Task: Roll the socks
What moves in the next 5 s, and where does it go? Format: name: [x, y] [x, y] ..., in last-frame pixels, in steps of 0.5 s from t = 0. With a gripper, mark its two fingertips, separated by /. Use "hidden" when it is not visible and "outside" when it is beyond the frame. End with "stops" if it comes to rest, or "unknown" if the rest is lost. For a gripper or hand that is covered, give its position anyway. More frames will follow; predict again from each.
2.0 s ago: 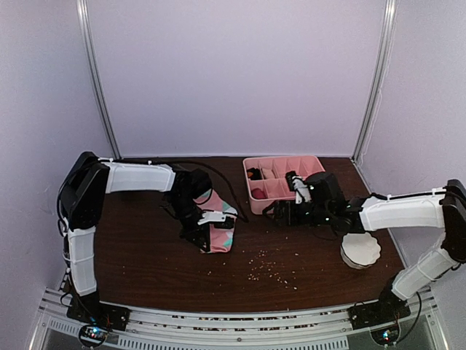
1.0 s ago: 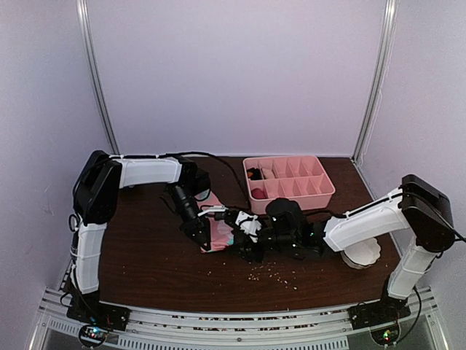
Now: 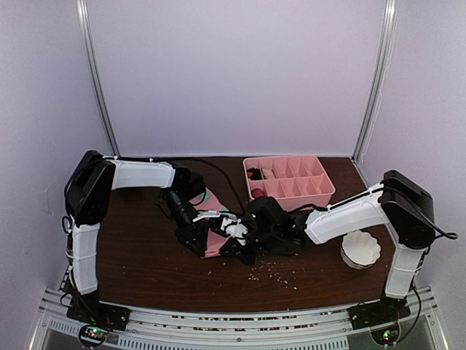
pink patterned sock: [215, 222] [217, 225] [220, 226] [220, 226] [224, 226] [230, 226] [233, 228] [231, 231] [231, 233] [230, 232] [228, 228]
robot's left gripper: [205, 251]/[203, 256] [209, 248]/[206, 260] [218, 247]/[217, 258] [214, 253]/[214, 257] [220, 250]/[220, 251] [231, 255]/[231, 256] [232, 258]/[232, 258] [229, 262]/[229, 262] [226, 265]/[226, 266] [223, 262]/[223, 265] [214, 243]/[212, 249]
robot's right gripper: [221, 252]/[221, 251] [229, 262]/[230, 261] [231, 259]/[232, 259] [228, 260]/[228, 260] [227, 251]/[235, 253] [258, 253]/[270, 250] [289, 215]/[312, 206] [253, 270]/[255, 247] [244, 272]/[242, 259] [240, 265]/[240, 263] [240, 266]/[240, 265]

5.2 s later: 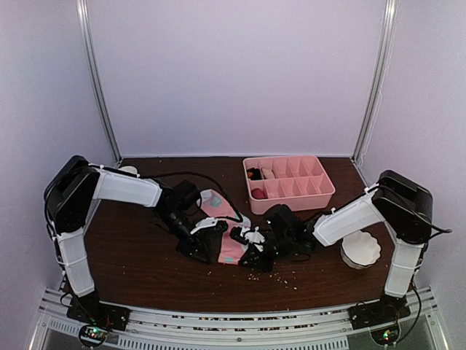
robot's left gripper: [213, 257]/[211, 263] [227, 255]/[224, 265] [226, 256]/[226, 259] [222, 261]/[222, 262] [216, 267]/[216, 267] [218, 264]/[218, 264] [218, 264]/[218, 265] [218, 264]/[218, 265] [210, 249]/[209, 255] [220, 250]/[217, 258] [222, 249]/[219, 257]
robot's right gripper: [240, 265]/[240, 264] [240, 264]/[241, 263] [241, 265]/[241, 264] [255, 265]/[260, 256] [273, 225]/[293, 215] [257, 272]/[264, 255] [231, 268]/[233, 255] [230, 267]/[230, 264] [236, 260]/[236, 259] [232, 254]/[233, 253] [233, 254]/[234, 254]

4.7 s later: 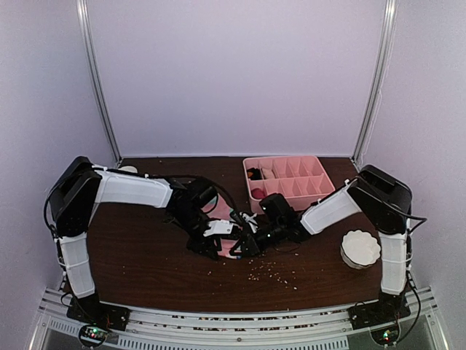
robot's left gripper: [220, 251]/[218, 259] [222, 251]/[221, 255] [223, 255]/[223, 255] [217, 261]/[217, 262] [216, 258]/[216, 258] [216, 258]/[216, 258] [214, 256]/[213, 258] [212, 230]/[209, 252] [219, 247]/[216, 259] [223, 253]/[222, 253] [220, 253]/[220, 253]
robot's right gripper: [233, 254]/[233, 253] [233, 255]/[234, 255] [236, 254]/[245, 251] [269, 224]/[291, 217] [246, 272]/[256, 251] [223, 263]/[226, 250] [224, 257]/[225, 256] [227, 254]/[228, 254] [229, 253]/[229, 253] [233, 251]/[237, 249] [251, 242]/[272, 227]

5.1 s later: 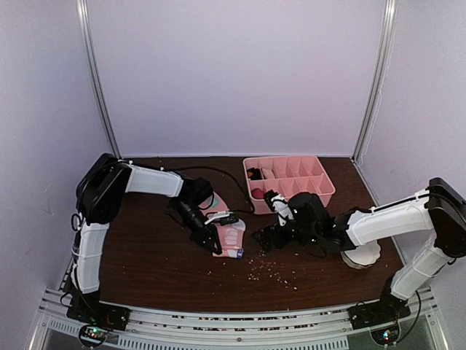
robot's left gripper: [220, 253]/[220, 253] [216, 251]/[216, 252] [217, 252]/[217, 252] [216, 251]/[215, 253] [199, 214]/[200, 237] [197, 208]/[201, 234] [211, 232]/[208, 261] [218, 244]/[217, 254] [224, 253]/[224, 255] [227, 257]/[227, 258] [225, 259]/[225, 260]
robot's right gripper: [253, 235]/[275, 221] [243, 262]/[258, 240] [225, 258]/[230, 243] [228, 252]/[228, 251] [231, 255]/[231, 253] [226, 254]/[227, 254] [227, 255]/[227, 255] [227, 256]/[228, 256] [235, 259]/[237, 258] [247, 256]/[261, 245] [269, 237]/[292, 224]

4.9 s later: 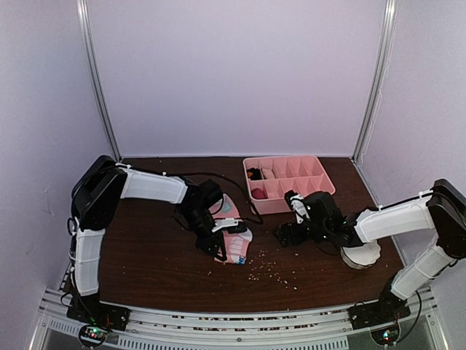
pink patterned sock: [231, 229] [230, 229] [228, 230] [225, 228] [223, 225] [222, 223] [222, 223] [224, 223] [225, 223] [227, 223] [230, 226]
robot's left gripper: [225, 259]/[224, 260] [225, 260]/[225, 260] [223, 263]/[224, 263] [216, 253]/[216, 262] [202, 183]/[212, 207] [195, 205]/[200, 228] [216, 247]/[213, 262] [220, 244]/[217, 258] [224, 245]/[221, 255] [227, 250]/[227, 252] [227, 253]/[227, 254]
robot's right gripper: [272, 233]/[295, 222] [248, 273]/[255, 254] [231, 262]/[234, 254] [231, 257]/[231, 255] [232, 255]/[233, 254] [231, 252]/[231, 252] [233, 253]/[234, 253] [234, 254]/[235, 254] [234, 254]/[235, 255] [234, 251]/[239, 253] [255, 251]/[262, 248]

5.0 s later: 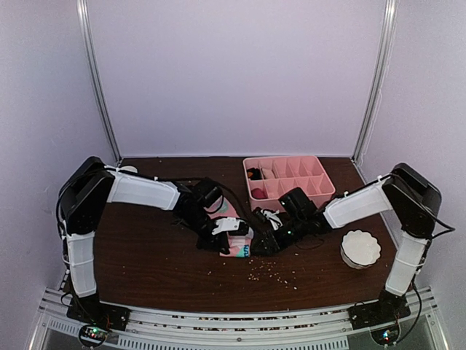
robot's left gripper: [228, 252]/[227, 253] [220, 261]/[220, 261] [219, 258]/[219, 259] [219, 258]/[219, 258] [219, 257]/[219, 258] [207, 242]/[205, 251] [217, 251]/[214, 263] [219, 249]/[217, 258] [221, 252]/[220, 254] [222, 249]/[222, 250] [222, 249]/[222, 249]
robot's right gripper: [253, 251]/[260, 249] [277, 219]/[302, 211] [262, 249]/[276, 232] [227, 269]/[230, 251] [229, 260]/[230, 254] [231, 258]/[231, 256] [231, 255]/[232, 254] [230, 255]/[230, 255] [228, 254]/[233, 254] [247, 250]/[262, 242] [264, 214]/[285, 209]

